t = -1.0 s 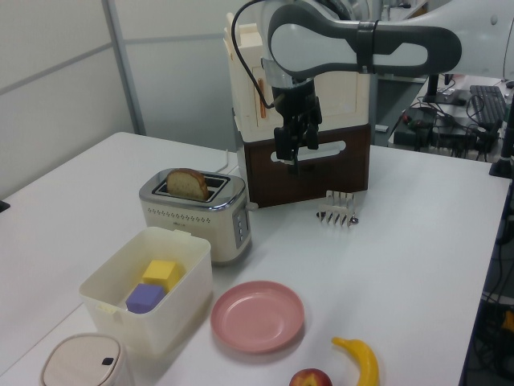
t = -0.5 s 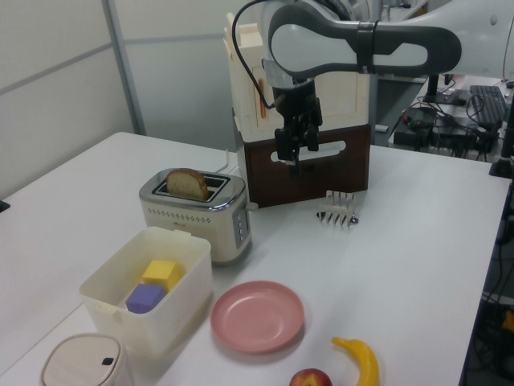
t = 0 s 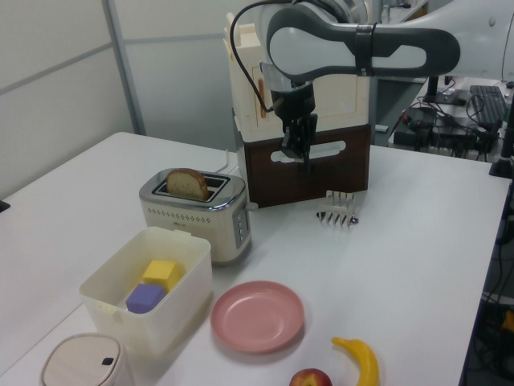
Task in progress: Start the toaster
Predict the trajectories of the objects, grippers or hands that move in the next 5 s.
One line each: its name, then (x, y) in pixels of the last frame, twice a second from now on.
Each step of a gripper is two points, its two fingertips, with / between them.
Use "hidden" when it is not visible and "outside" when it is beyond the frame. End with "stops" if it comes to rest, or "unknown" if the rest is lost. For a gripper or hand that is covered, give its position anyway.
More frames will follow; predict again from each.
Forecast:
bread slice: (187, 191) (187, 191) (187, 191) (187, 192) (188, 199) (190, 209) (190, 209) (189, 206) (188, 198) (187, 192) (187, 191)
toaster lever: (252, 207) (252, 207) (252, 207) (252, 207) (253, 215) (254, 228) (254, 228) (253, 224) (253, 214) (252, 207) (252, 207)
gripper: (306, 167)/(303, 171) (294, 172)/(294, 172) (277, 178)/(277, 179) (264, 193)/(263, 193) (256, 208)/(256, 208) (257, 221)/(257, 221) (257, 221)/(257, 221) (256, 221)/(256, 221) (259, 214)/(259, 214) (272, 195)/(271, 195) (283, 177)/(283, 178)

